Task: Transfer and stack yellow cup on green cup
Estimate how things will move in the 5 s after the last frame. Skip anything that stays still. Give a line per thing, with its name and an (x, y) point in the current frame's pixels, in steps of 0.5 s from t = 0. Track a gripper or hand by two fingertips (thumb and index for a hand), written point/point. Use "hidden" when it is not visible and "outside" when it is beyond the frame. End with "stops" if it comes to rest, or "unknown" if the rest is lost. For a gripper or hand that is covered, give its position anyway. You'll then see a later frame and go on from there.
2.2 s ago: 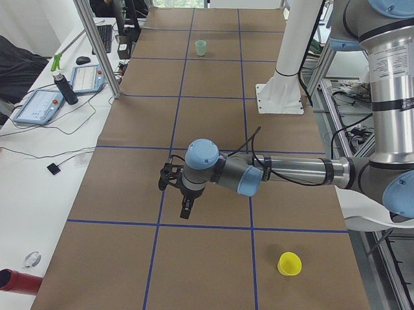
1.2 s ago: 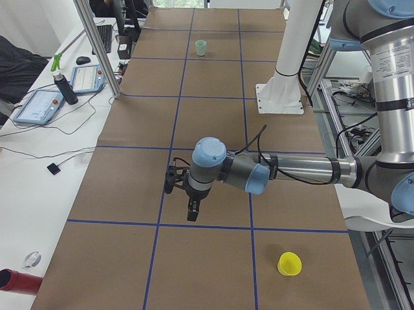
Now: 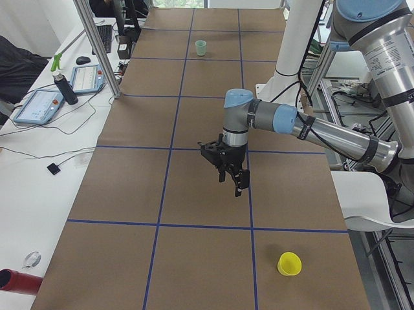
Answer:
yellow cup: (289, 264) (289, 264) (289, 264) (289, 264) (289, 264) (289, 264) (289, 264) (289, 264) (293, 267) (303, 273) (309, 278)
hand on the left: outside outside outside outside outside outside outside outside (15, 107)/(17, 110) (38, 80)/(41, 82) (54, 57)/(57, 60)
robot's left gripper: (237, 196)/(223, 183) (255, 203)/(235, 197) (272, 209)/(249, 209) (278, 217)/(255, 221) (283, 232)/(262, 239) (290, 250)/(270, 259) (295, 254)/(275, 265) (298, 258)/(279, 270) (301, 262)/(284, 273) (305, 267)/(290, 275) (326, 280)/(309, 290)
robot's right gripper: (207, 1)/outside (207, 1)/outside (207, 4)/outside (207, 7)/(204, 3) stops

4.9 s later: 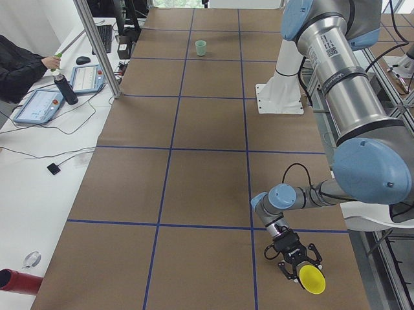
yellow cup: (311, 278) (300, 278) (250, 243) (195, 205) (150, 166) (149, 126) (158, 99) (176, 82) (186, 73) (194, 67) (201, 67)
green-handled reacher stick: (70, 46) (64, 43) (59, 43) (55, 43) (52, 43) (51, 44) (52, 44) (56, 43) (60, 44) (65, 45) (67, 46)
hand on the left: (57, 57)/(60, 60) (41, 56)/(45, 58) (35, 56)/(38, 58) (29, 56)/(33, 58) (24, 55)/(28, 58) (23, 55)/(28, 58) (26, 55)/(31, 57) (31, 54)/(36, 57) (38, 55)/(43, 58) (47, 57)/(50, 60) (49, 67)/(52, 70)
hand on the right: outside outside outside outside (79, 30)/(84, 27) (79, 30)/(84, 27) (79, 30)/(84, 27) (78, 30)/(83, 26) (64, 31)/(68, 26) (43, 31)/(45, 27) (38, 45)/(46, 44)
robot's left gripper: (323, 278)/(305, 288) (317, 279)/(299, 287) (253, 256)/(236, 259) (192, 222)/(178, 222) (151, 169)/(143, 165) (146, 131)/(143, 123) (154, 101)/(158, 92) (169, 85)/(176, 77) (185, 78)/(193, 71) (189, 71)/(198, 65) (197, 70)/(206, 64)
robot's right gripper: (207, 10)/(204, 6) (207, 10)/(204, 6) (205, 9)/(202, 6) (202, 9)/(200, 5) (202, 9)/(200, 5) (203, 10)/(202, 6) (201, 10)/(200, 6) (198, 13)/(197, 10) (190, 21)/(188, 18) (191, 34)/(189, 32) (198, 52)/(196, 50)

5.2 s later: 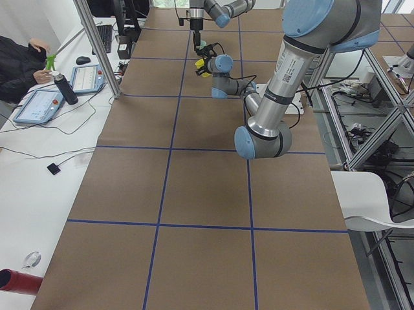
hand on the right: (39, 51)/(49, 51) (26, 45)/(31, 43) (14, 39)/(13, 35) (5, 35)/(0, 30) stops
robot's right gripper: (198, 54)/(196, 52) (198, 55)/(197, 53) (198, 57)/(197, 55) (202, 61)/(200, 59) (204, 63)/(202, 61) (205, 61)/(204, 59) stops

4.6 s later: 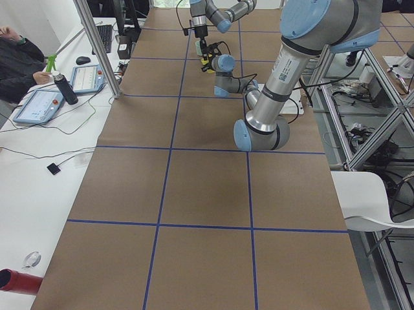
yellow cup: (209, 65) (209, 65) (209, 65) (209, 65) (207, 63) (206, 62) (205, 60) (193, 49) (183, 40) (187, 37) (191, 34)
robot's left gripper: (204, 67)/(214, 62) (204, 67)/(214, 62) (204, 67)/(214, 62) (204, 67)/(213, 62) (203, 67)/(215, 60) (202, 67)/(215, 60) (202, 67)/(215, 60) (201, 67)/(213, 60) (187, 82)/(198, 73) (174, 92)/(183, 83) (171, 92)/(179, 82)
robot's right gripper: (206, 62)/(206, 61) (206, 62)/(206, 61) (207, 62)/(206, 62) (207, 62)/(206, 62) (207, 61)/(206, 61) (206, 60)/(205, 60) (204, 60)/(204, 60) (195, 52)/(195, 52) (182, 36)/(182, 36) (184, 32)/(184, 32) (190, 31)/(190, 31)

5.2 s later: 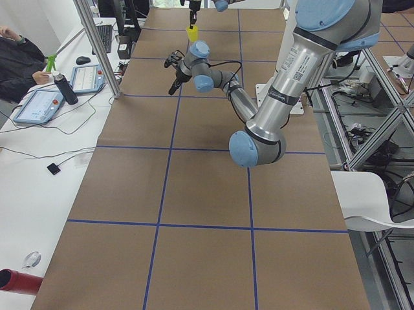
yellow cup: (192, 34) (195, 35) (197, 36) (199, 38) (200, 41) (200, 43) stops
robot's left gripper: (170, 94)/(178, 84) (170, 96)/(177, 85) (168, 96)/(176, 86) (168, 96)/(176, 86) (168, 97)/(176, 86) (168, 97)/(176, 86) (167, 97)/(175, 86) (160, 101)/(169, 90) (142, 119)/(155, 110) (131, 147)/(146, 134) (136, 174)/(150, 158)
robot's right gripper: (192, 30)/(192, 30) (195, 31)/(195, 31) (198, 34)/(198, 34) (199, 35)/(199, 35) (199, 36)/(199, 36) (199, 37)/(199, 37) (200, 38)/(199, 36) (200, 38)/(198, 32) (198, 32)/(196, 26) (198, 21)/(195, 14) (201, 17)/(198, 11)

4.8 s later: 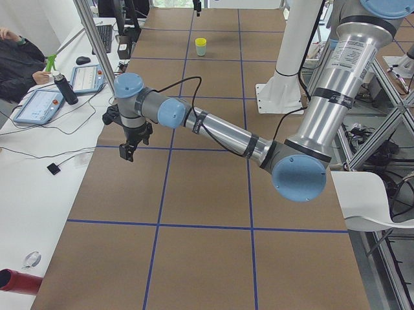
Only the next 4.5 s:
robot's left gripper: (132, 160)/(146, 145) (138, 185)/(153, 168) (155, 214)/(167, 195) (151, 219)/(162, 197) (152, 222)/(162, 200) (161, 230)/(169, 207) (163, 232)/(172, 209) stops
robot's right gripper: (199, 18)/(196, 12) (201, 14)/(199, 9) (207, 11)/(206, 5) (207, 10)/(207, 5) stops

